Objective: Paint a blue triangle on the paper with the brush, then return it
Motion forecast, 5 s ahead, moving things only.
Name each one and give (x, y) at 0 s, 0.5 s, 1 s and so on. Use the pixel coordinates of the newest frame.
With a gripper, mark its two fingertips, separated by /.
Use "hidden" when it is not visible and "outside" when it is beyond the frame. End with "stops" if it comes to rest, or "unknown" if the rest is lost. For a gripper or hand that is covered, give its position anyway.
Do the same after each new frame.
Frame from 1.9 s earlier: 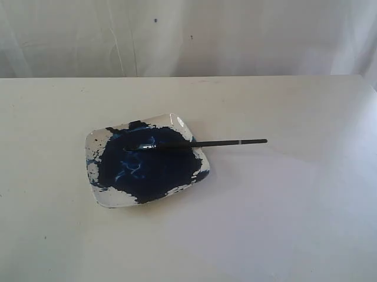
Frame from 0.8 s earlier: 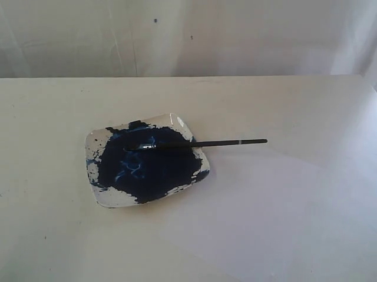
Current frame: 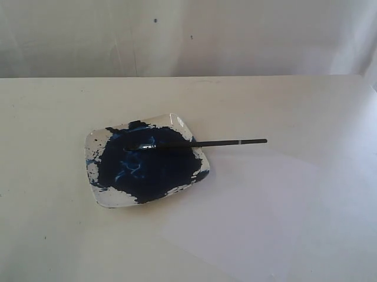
robot's right gripper: outside outside (250, 190)/(250, 190) (202, 155)/(202, 155) (205, 150)/(205, 150) (212, 131)/(222, 139) (211, 148)/(221, 164) (226, 139)/(235, 154) (230, 135)/(238, 152) (226, 138)/(232, 155) (211, 133)/(216, 148)

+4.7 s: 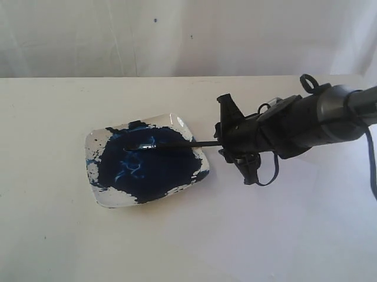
black paintbrush: (196, 145) (196, 144) (196, 143) (196, 142) (196, 141) (196, 141) (196, 141) (196, 141) (194, 137) stops
robot's right gripper: (218, 136)/(223, 151) (209, 135)/(215, 150) (206, 132)/(211, 147) (208, 132)/(213, 147) (211, 130)/(215, 145) (210, 134)/(214, 149) (210, 136)/(213, 147) (210, 137)/(213, 147) (207, 129)/(209, 139) stops

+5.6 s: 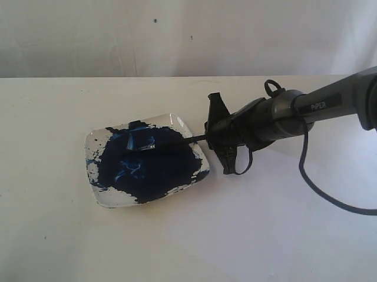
black paintbrush: (194, 139) (186, 103) (141, 82) (135, 86) (127, 80) (124, 74) (120, 82) (141, 61) (226, 59) (281, 68) (291, 70)
robot's right gripper: (209, 134)/(210, 139) (196, 92)/(199, 97) (129, 67)/(135, 66) (116, 78)/(121, 76) (113, 67)/(119, 64) (111, 72)/(116, 70) (103, 74)/(108, 72) (91, 25)/(97, 22) (218, 34)/(224, 30) (294, 53)/(300, 50) (279, 52)/(282, 50)

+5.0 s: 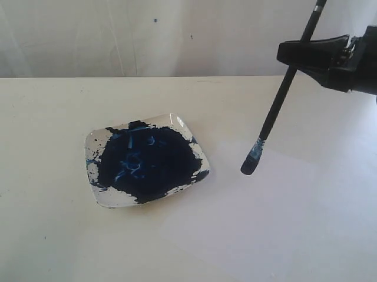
black paintbrush: (291, 70) (291, 70) (291, 70) (290, 72) (290, 77) (290, 83) (286, 87) (277, 90) (267, 93) (261, 99) (254, 99)
robot's left gripper: outside outside outside outside outside (109, 172)/(110, 174) (199, 190)/(200, 193) (211, 210)/(211, 213) (204, 200)/(205, 202) (204, 208)/(205, 210) (204, 212)/(204, 214)
robot's right gripper: (279, 52)/(282, 50) (278, 51)/(281, 50) (278, 50)/(281, 49) (278, 50)/(281, 49) (278, 50)/(281, 49) (274, 66)/(277, 64) (276, 70)/(279, 68) (256, 81)/(258, 79) (252, 83)/(255, 80) (246, 90)/(249, 87) (232, 92)/(235, 89)

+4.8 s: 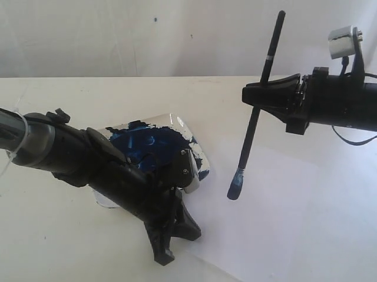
black paintbrush: (257, 105) (248, 90) (255, 86) (261, 82) (268, 79) (282, 59) (292, 57) (286, 55) (263, 72) (252, 91) (246, 109)
robot's left gripper: (204, 212)/(204, 214) (204, 213)/(205, 215) (198, 206)/(199, 208) stops
robot's right gripper: (240, 96)/(242, 93) (233, 83)/(235, 80) (236, 85)/(239, 82) (239, 76)/(242, 74) (252, 64)/(256, 62) (284, 41)/(291, 39) (278, 36)/(285, 34) (263, 34)/(269, 33) (241, 57)/(245, 54) (231, 98)/(234, 95) (230, 102)/(233, 99)

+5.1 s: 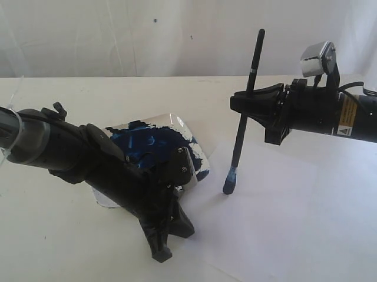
black paintbrush: (245, 112) (248, 115) (271, 107) (288, 97) (263, 95) (248, 108) (257, 115) (273, 107) (290, 99) (292, 104) (294, 109)
robot's right gripper: (230, 102)/(233, 99) (233, 106)/(236, 103) (264, 95)/(267, 92) (274, 86)/(277, 83) (244, 80)/(249, 78) (231, 97)/(236, 94) (243, 106)/(249, 104) (280, 106)/(287, 104) (280, 84)/(287, 83) (270, 75)/(276, 74) (269, 89)/(275, 88)

